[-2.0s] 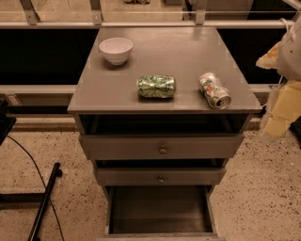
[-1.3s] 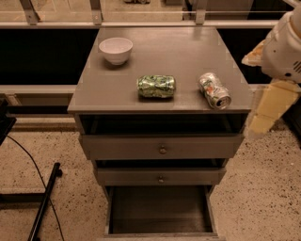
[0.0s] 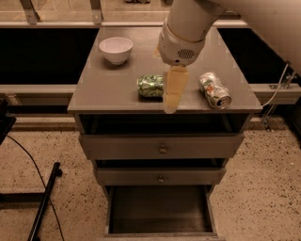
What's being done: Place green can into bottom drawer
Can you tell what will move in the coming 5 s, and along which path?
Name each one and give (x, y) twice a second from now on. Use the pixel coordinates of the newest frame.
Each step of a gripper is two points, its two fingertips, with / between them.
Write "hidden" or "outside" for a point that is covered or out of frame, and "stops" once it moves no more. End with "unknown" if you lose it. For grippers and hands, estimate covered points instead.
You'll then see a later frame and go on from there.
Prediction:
green can: (157, 87) (157, 87) (157, 87) (157, 87) (157, 87) (156, 87) (155, 88) (151, 88) (141, 89) (137, 100) (149, 118)
robot gripper: (169, 111)/(155, 55) (166, 113)/(149, 60) (165, 114)/(147, 61) (164, 113)/(151, 64) (167, 109)/(157, 65) (169, 105)/(161, 68) (167, 101)/(164, 76) (164, 101)/(160, 77) (155, 103)/(150, 78) (151, 113)/(146, 87) (163, 132)/(157, 104)

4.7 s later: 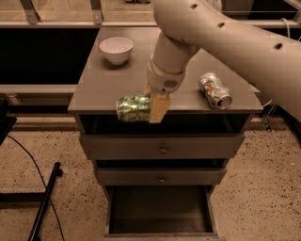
green can: (140, 109) (153, 123) (161, 135) (164, 147) (164, 160) (164, 165) (166, 183) (169, 195) (171, 194) (175, 201) (180, 208)
robot gripper: (154, 122)/(148, 96) (168, 137)/(162, 109) (175, 150)/(169, 122) (177, 162)/(172, 134) (175, 176)/(170, 147) (175, 180)/(169, 152) (178, 197)/(170, 168) (182, 208)/(172, 180) (183, 206)/(174, 180) (186, 213)/(179, 188) (189, 219)/(183, 197)

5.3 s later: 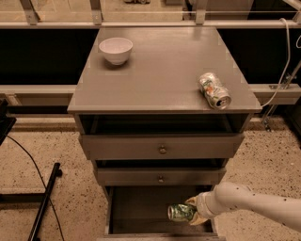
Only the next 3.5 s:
robot gripper: (191, 224)/(186, 202) (188, 226)/(184, 205) (189, 222)/(185, 201) (189, 221)/(185, 201) (188, 221)/(184, 201) (186, 221)/(183, 202) stops

